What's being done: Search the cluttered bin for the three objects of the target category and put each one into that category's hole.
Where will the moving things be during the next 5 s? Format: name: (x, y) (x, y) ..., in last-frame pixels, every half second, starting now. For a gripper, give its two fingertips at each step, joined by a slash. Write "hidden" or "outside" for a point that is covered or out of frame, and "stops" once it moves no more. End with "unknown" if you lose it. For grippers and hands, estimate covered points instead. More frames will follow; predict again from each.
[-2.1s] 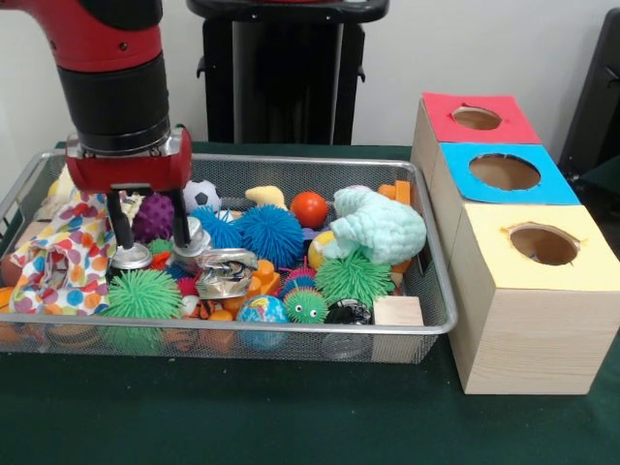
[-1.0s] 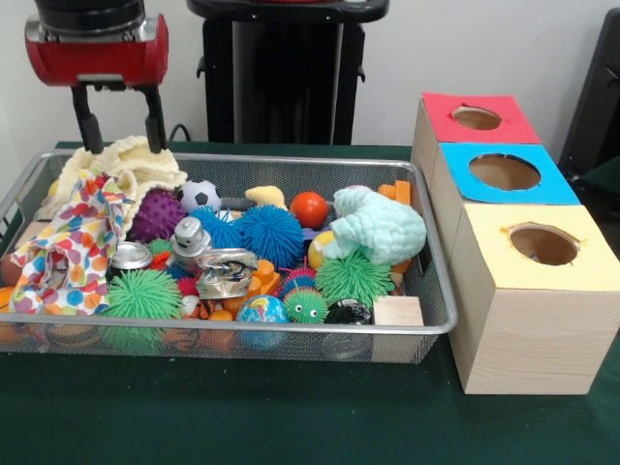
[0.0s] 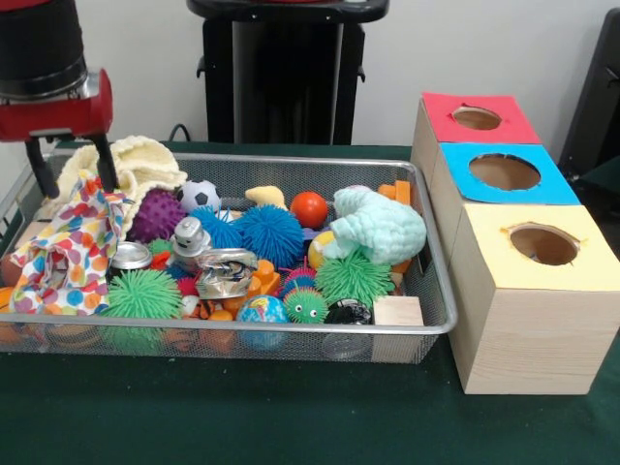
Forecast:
gripper: (96, 195)/(52, 201) (105, 226)/(63, 233) (117, 252)/(78, 260) (110, 267)/(70, 275) (85, 256)/(43, 262) (63, 241)/(18, 247) (76, 250)/(33, 257) (100, 265)/(59, 273) (112, 277)/(74, 286) (97, 271)/(57, 280) (76, 266)/(34, 274)

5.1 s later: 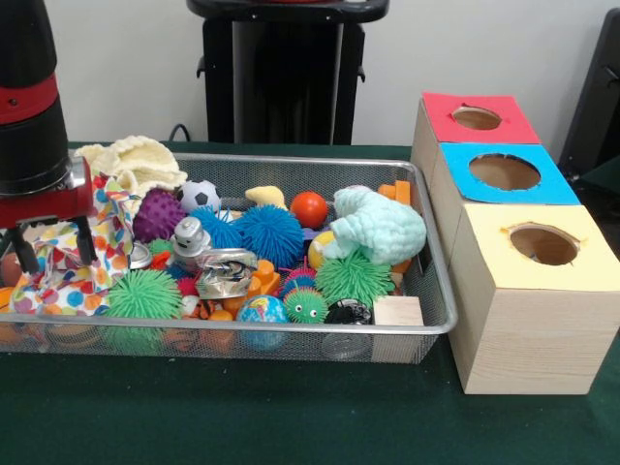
colorful polka-dot cloth: (75, 251) (75, 253) (73, 254) (72, 255) (80, 252) (93, 249) (88, 244) (75, 220) (60, 148) (68, 99) (143, 117)
gripper: (76, 266)/(33, 275) (93, 282)/(53, 291) (97, 302)/(57, 311) (95, 305)/(56, 315) (87, 307)/(64, 313) (75, 310)/(75, 310) (75, 310)/(75, 310) (66, 277)/(66, 277) (39, 179)/(39, 179) (34, 132)/(34, 132) (133, 151)/(133, 151)

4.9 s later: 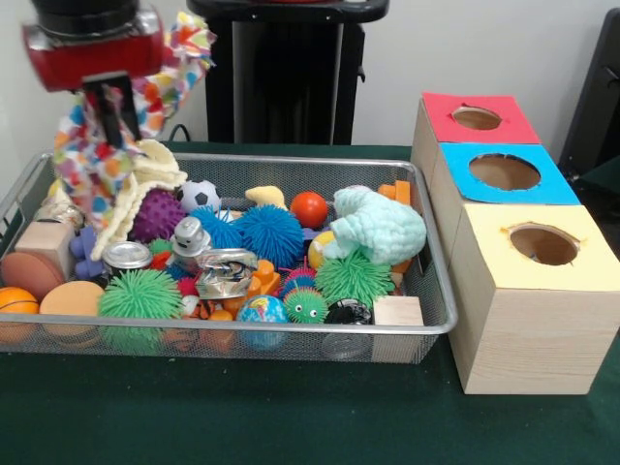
colorful polka-dot cloth: (126, 116) (205, 114) (255, 78) (343, 24) (397, 10) (415, 24) (438, 71) (461, 103) (478, 110) (497, 132) (526, 155)
gripper: (114, 147)/(114, 147) (202, 157)/(202, 157) (266, 106)/(266, 106) (356, 45)/(356, 45) (413, 5)/(413, 5) (425, 42)/(425, 42) (441, 94)/(441, 94) (467, 122)/(467, 122) (483, 124)/(483, 124) (489, 148)/(489, 148) (504, 180)/(504, 180)

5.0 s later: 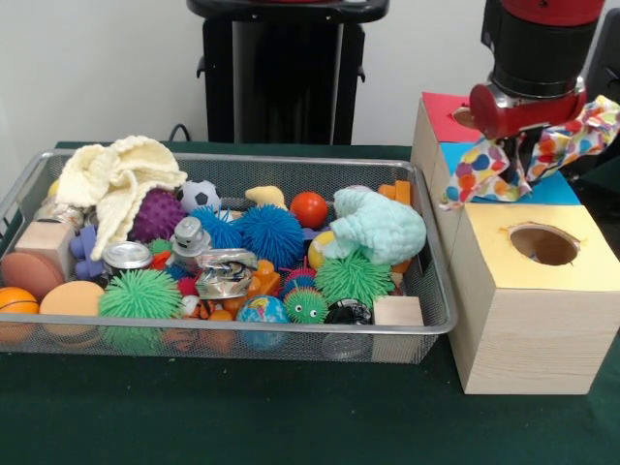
colorful polka-dot cloth: (530, 157) (551, 166) (563, 186) (551, 203) (547, 216) (558, 228) (566, 234) stops
gripper: (508, 182)/(508, 182) (542, 184)/(542, 184) (553, 207)/(553, 207) (534, 234)/(534, 234) (525, 254)/(525, 254) (539, 290)/(539, 290) (544, 304)/(544, 304) (542, 303)/(542, 303) (541, 303)/(541, 303) stops

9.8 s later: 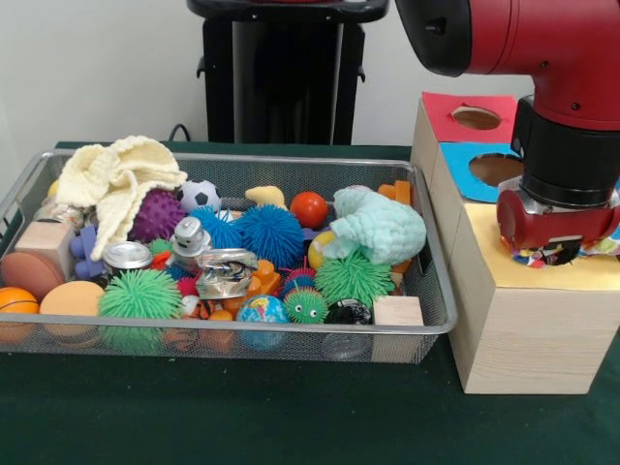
colorful polka-dot cloth: (562, 231) (561, 230) (560, 223) (559, 219) (559, 218) (558, 213) (557, 202) (555, 197) stops
gripper: (541, 298)/(532, 299) (542, 295)/(532, 296) (547, 277)/(532, 279) (549, 269)/(529, 271) (549, 268)/(529, 271) (551, 261)/(530, 264) (565, 226)/(536, 229) (577, 196)/(540, 200) (574, 195)/(537, 199) (571, 196)/(534, 199) (568, 198)/(532, 202)

